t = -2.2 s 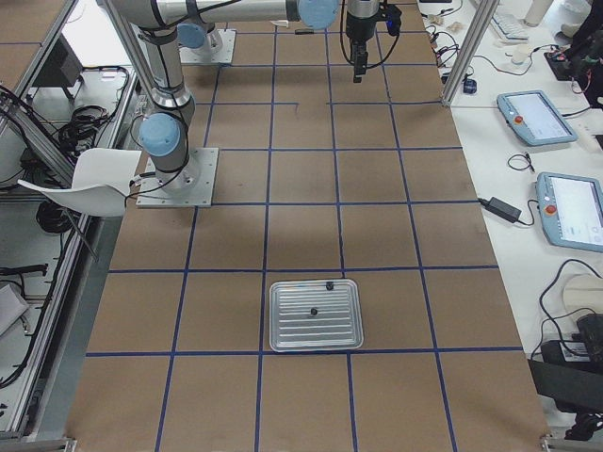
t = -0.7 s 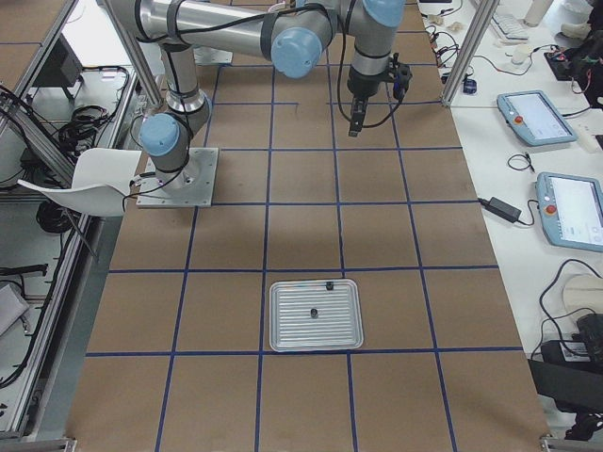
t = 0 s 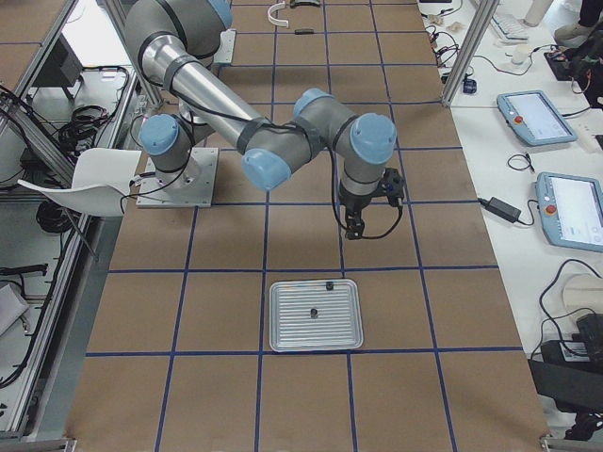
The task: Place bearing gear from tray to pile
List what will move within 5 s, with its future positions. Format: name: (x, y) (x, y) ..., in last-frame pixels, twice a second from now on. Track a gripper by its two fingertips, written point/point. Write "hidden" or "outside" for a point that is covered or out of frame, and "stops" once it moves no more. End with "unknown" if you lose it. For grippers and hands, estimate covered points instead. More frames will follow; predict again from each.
small black bearing gear: (314, 312) (314, 312) (314, 312) hidden hidden hidden hidden (342, 272) (345, 177) (344, 135) (343, 94)
robot's right gripper: (345, 203)/(350, 234) (341, 257)/(353, 287) (326, 284)/(338, 313) (308, 293)/(318, 321) (307, 297)/(316, 322) (309, 305)/(313, 316) (313, 306)/(316, 313) (333, 259)/(336, 266) (345, 167)/(345, 174) (347, 100)/(346, 105) (345, 79)/(345, 84)

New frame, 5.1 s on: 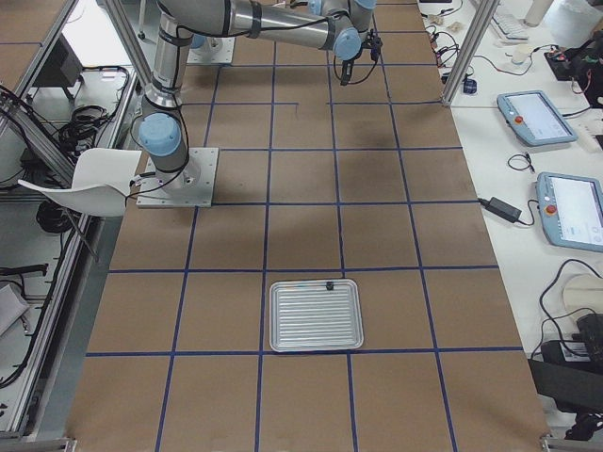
small black bearing gear: (343, 84) (340, 88) (338, 92) (336, 96) hidden hidden hidden (336, 97) stops
robot's left gripper: outside outside outside outside outside (331, 34)/(333, 46) (329, 63)/(333, 78) (331, 78)/(335, 92) (333, 85)/(337, 99) (336, 87)/(340, 100) (337, 89)/(340, 98)
robot's right gripper: (343, 80)/(343, 84) (338, 88)/(338, 92) (342, 79)/(343, 92) (358, 78)/(359, 97) (360, 123)/(363, 147) (351, 193)/(359, 219) (339, 262)/(352, 289) (330, 277)/(355, 294) (326, 284)/(355, 291) (323, 283)/(351, 289) (320, 284)/(347, 290)

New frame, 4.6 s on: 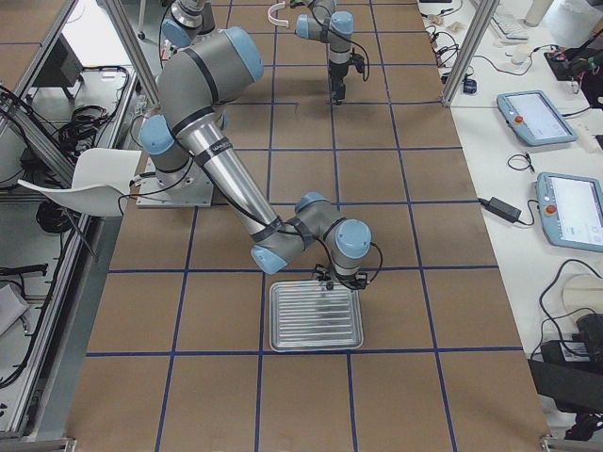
small black bearing gear: (338, 103) (339, 97) (340, 91) (340, 73) (339, 41) (335, 18) (324, 16) (314, 13) hidden hidden hidden
small black bearing gear: (329, 285) (329, 285) (329, 285) (332, 285) (337, 285) (345, 267) (359, 207) (371, 149) (361, 107) (347, 100) (340, 99)
robot's left gripper: (336, 87)/(340, 100) (338, 89)/(340, 98) (338, 89)/(339, 93) (342, 73)/(344, 76) (342, 39)/(343, 42) (337, 6)/(337, 9) (324, 1)/(324, 4) (315, 9)/(315, 11) (316, 6)/(315, 13) outside/(321, 9) (332, 5)/(329, 16)
robot's right gripper: (322, 283)/(351, 289) (320, 284)/(346, 290) (324, 287)/(341, 291) (328, 289)/(339, 291) (330, 289)/(340, 291) (337, 277)/(347, 280) (359, 224)/(369, 227) (366, 150)/(374, 153) (355, 103)/(359, 108) (342, 91)/(343, 97) (339, 92)/(341, 100)

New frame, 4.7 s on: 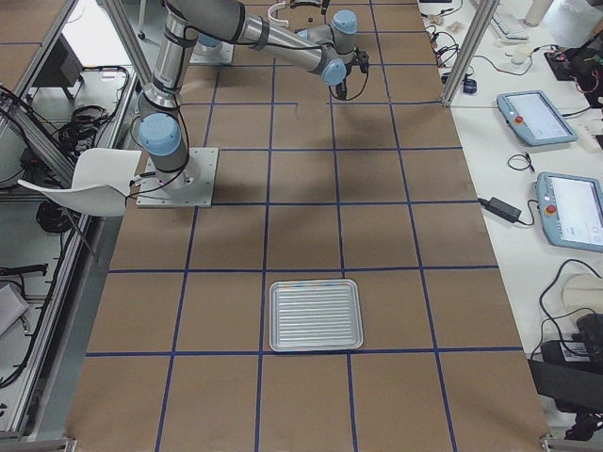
robot's left gripper: (328, 0)/(325, 10) (333, 10)/(330, 20) (337, 31)/(335, 41) (339, 62)/(339, 75) (339, 83)/(342, 97) (337, 86)/(340, 101) (337, 89)/(339, 103) (339, 90)/(341, 104) (340, 92)/(342, 105) (340, 97)/(340, 102) (342, 85)/(342, 89)
robot's right gripper: (339, 92)/(340, 98) (342, 88)/(344, 99) (351, 83)/(353, 102) (343, 66)/(343, 86) (341, 71)/(340, 89) (342, 72)/(342, 90) (346, 68)/(346, 87) stops

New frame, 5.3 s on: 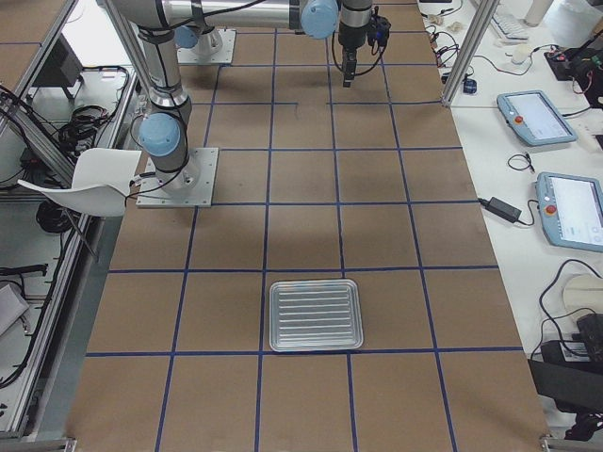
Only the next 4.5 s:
robot's left gripper: (345, 64)/(346, 68) (338, 37)/(338, 40) (329, 19)/(328, 22) (319, 11)/(318, 14) (315, 13)/(314, 17) outside/(320, 7) outside outside outside outside

